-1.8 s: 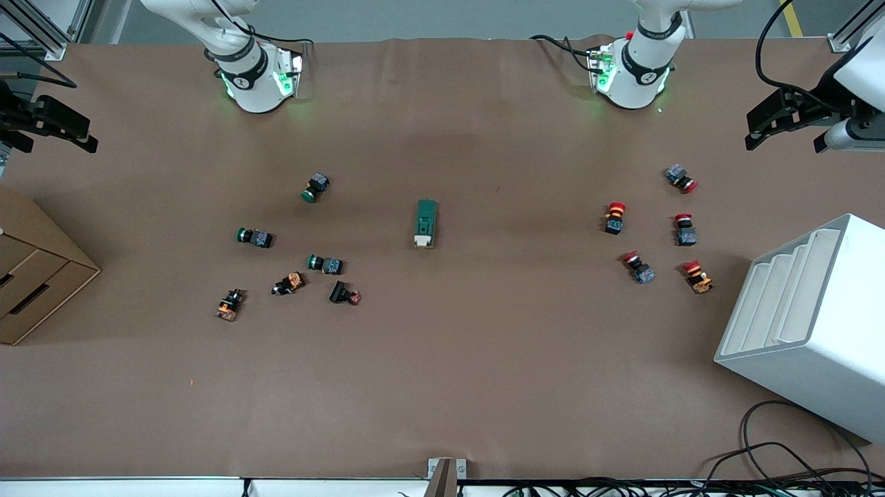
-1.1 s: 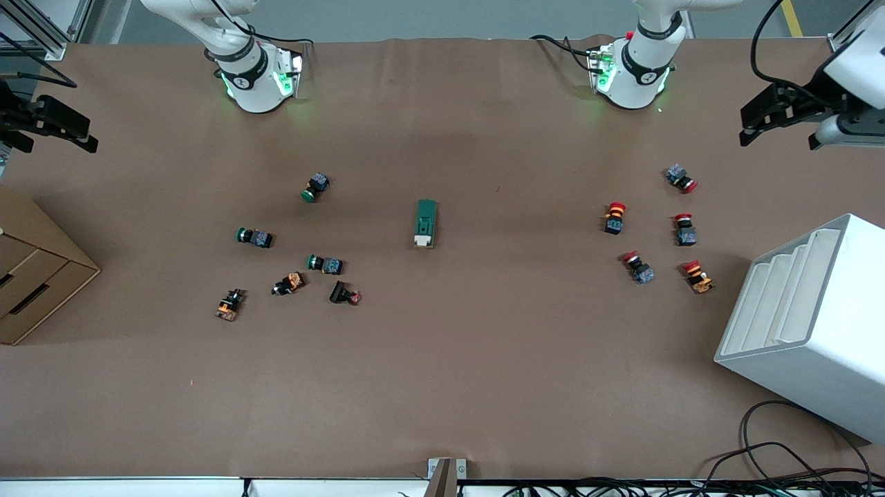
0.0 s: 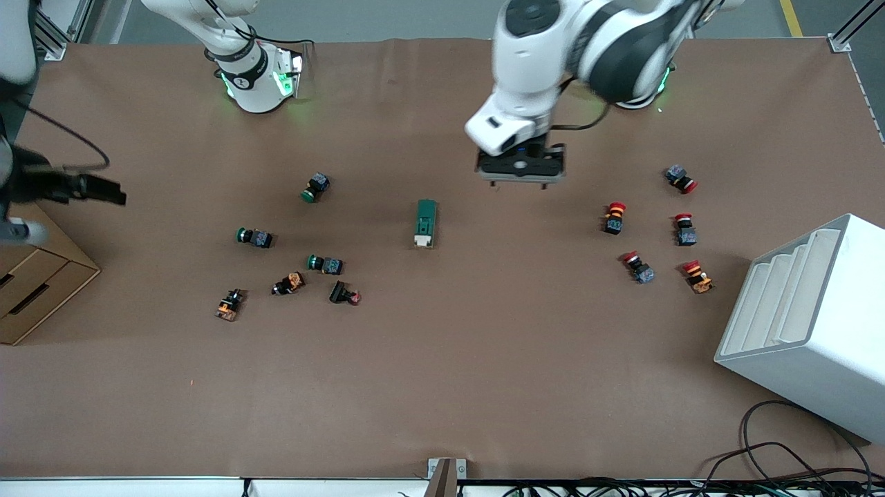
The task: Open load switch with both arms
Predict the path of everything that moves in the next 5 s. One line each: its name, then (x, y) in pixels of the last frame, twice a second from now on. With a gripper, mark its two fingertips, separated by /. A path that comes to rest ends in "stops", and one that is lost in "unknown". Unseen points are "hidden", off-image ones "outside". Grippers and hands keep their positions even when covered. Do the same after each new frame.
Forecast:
robot's left gripper: (494, 183)/(541, 186) (438, 180)/(476, 179) (418, 181)/(452, 179) (408, 190)/(442, 188) (406, 192)/(440, 194) stops
robot's right gripper: (71, 199)/(123, 201) (97, 220)/(145, 228) (216, 218)/(255, 243) (326, 220)/(349, 254) (382, 221)/(395, 257) (404, 226)/(410, 262) (418, 220)/(422, 255) (422, 207)/(428, 242) (416, 193)/(421, 228) (416, 182)/(423, 217) (417, 176)/(424, 211)

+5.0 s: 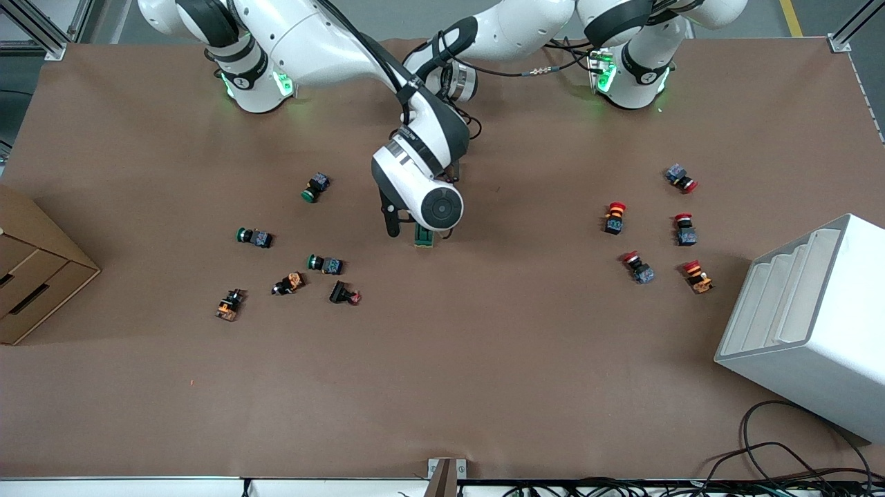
robot's left gripper: (412, 196)/(444, 198) (412, 196)/(444, 199) (412, 196)/(444, 199) (412, 196)/(444, 199) (412, 196)/(444, 199) (416, 201)/(449, 197) (414, 212)/(453, 202) (481, 245)/(526, 230) (553, 266)/(603, 252) (665, 240)/(721, 234) (722, 187)/(782, 182)
robot's right gripper: (417, 176)/(424, 212) (417, 174)/(424, 210) (415, 174)/(422, 209) (416, 174)/(423, 208) (403, 185)/(415, 220) (327, 232)/(359, 258) (194, 268)/(239, 274) (107, 263)/(157, 259) (64, 254)/(116, 253) (75, 241)/(126, 237) (51, 212)/(105, 208)

